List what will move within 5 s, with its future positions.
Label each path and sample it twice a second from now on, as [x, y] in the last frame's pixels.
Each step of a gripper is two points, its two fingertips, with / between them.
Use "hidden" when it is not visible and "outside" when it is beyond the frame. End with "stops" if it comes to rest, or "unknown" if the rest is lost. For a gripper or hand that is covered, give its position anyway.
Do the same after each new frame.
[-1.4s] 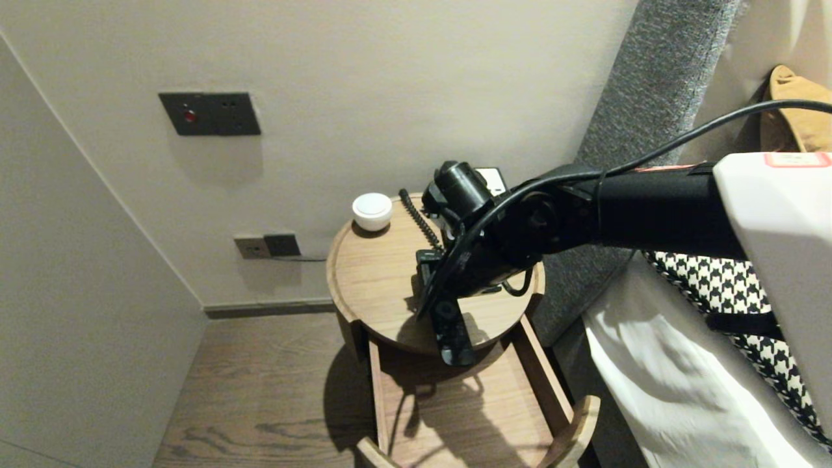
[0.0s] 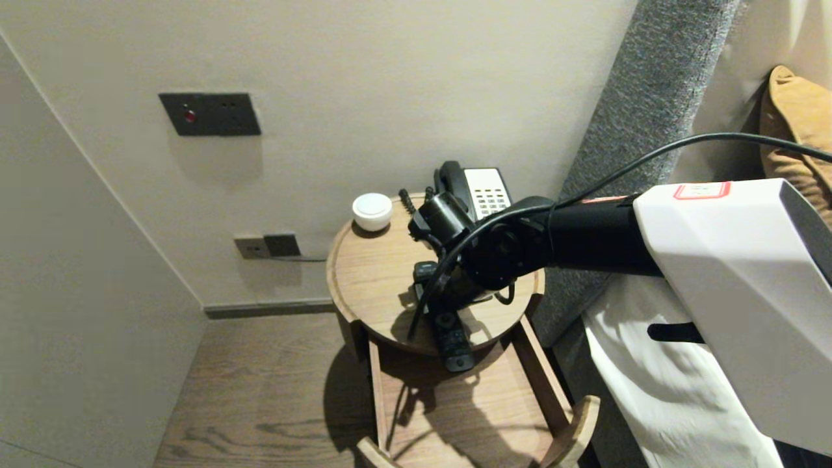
curved wooden drawer: [465, 416] [465, 416] [465, 416] [465, 416] [465, 416] [465, 416] [464, 409] [462, 402] [460, 395] [449, 359] [441, 336]
robot's right gripper: [424, 307]/[451, 299] [421, 310]/[454, 300] [415, 298]/[464, 286] [438, 261]/[500, 252] [520, 264]/[552, 262] [603, 354]/[606, 354] [631, 460]/[634, 460] [594, 457]/[597, 458] [567, 420]/[569, 421] [542, 370]/[544, 371] [528, 346]/[530, 347]

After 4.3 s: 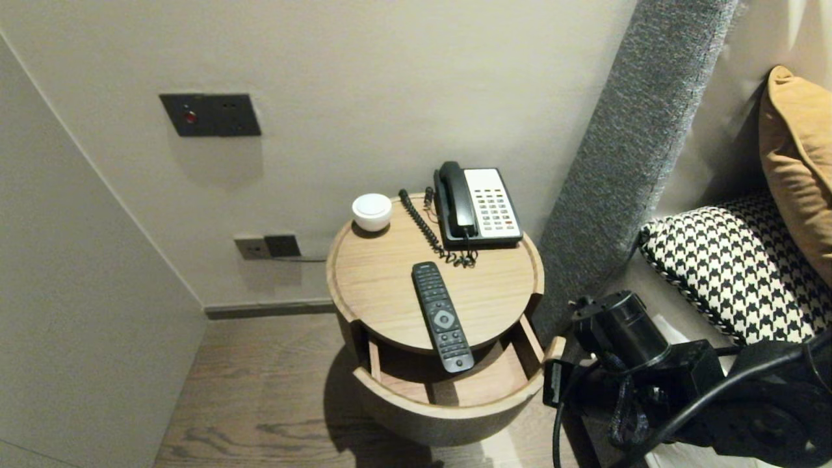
curved wooden drawer: [452, 368] [443, 341] [437, 326] stops
robot's right gripper: [548, 383]/[550, 383] [531, 354]/[533, 355] [527, 336]/[529, 336] [524, 333]/[526, 334] [551, 343]/[553, 343] [658, 348]/[661, 348] [745, 375]/[748, 376] [797, 448]/[801, 449] outside outside outside

